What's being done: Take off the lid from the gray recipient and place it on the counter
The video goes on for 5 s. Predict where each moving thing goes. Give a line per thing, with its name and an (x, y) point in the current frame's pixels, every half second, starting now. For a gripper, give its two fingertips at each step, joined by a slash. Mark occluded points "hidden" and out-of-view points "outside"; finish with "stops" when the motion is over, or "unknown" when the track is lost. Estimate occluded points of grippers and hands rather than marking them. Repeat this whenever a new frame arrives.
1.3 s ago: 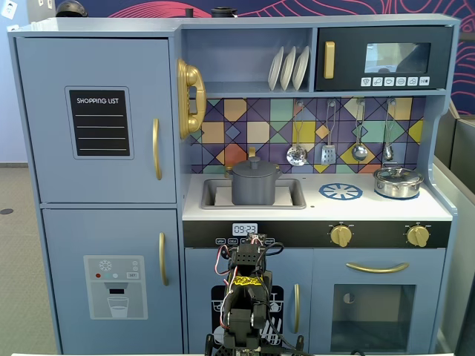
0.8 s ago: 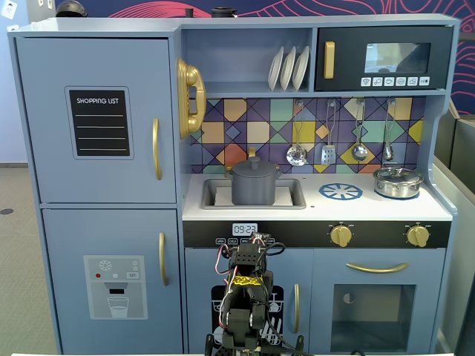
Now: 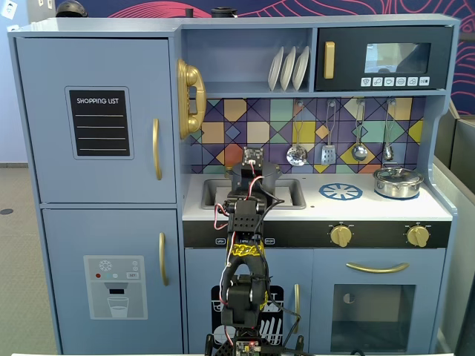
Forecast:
gray pot lid: (255, 168) (255, 168) (255, 168) (254, 167) (254, 165) (254, 162) (278, 164) (318, 170) (327, 196) (332, 200) (333, 200)
black robot gripper: (247, 177)/(261, 177) (247, 169)/(264, 169) (247, 163)/(264, 163) (248, 160)/(263, 160) (249, 158)/(261, 158) (250, 156)/(258, 156) (274, 159)/(281, 159) (313, 165)/(321, 167) (324, 189)/(331, 191) (329, 193)/(337, 195) (330, 194)/(344, 198)

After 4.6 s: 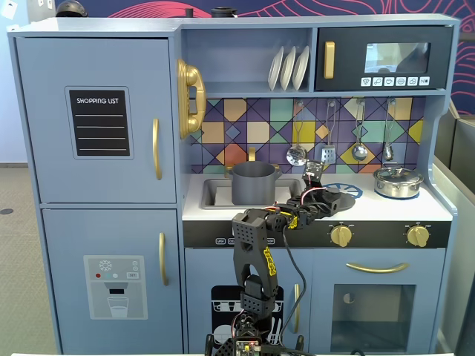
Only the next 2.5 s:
black robot gripper: (330, 193)/(338, 195) (330, 194)/(345, 199) (306, 174)/(319, 178) (253, 228)/(262, 229) (251, 241)/(259, 242) (250, 255)/(255, 255)

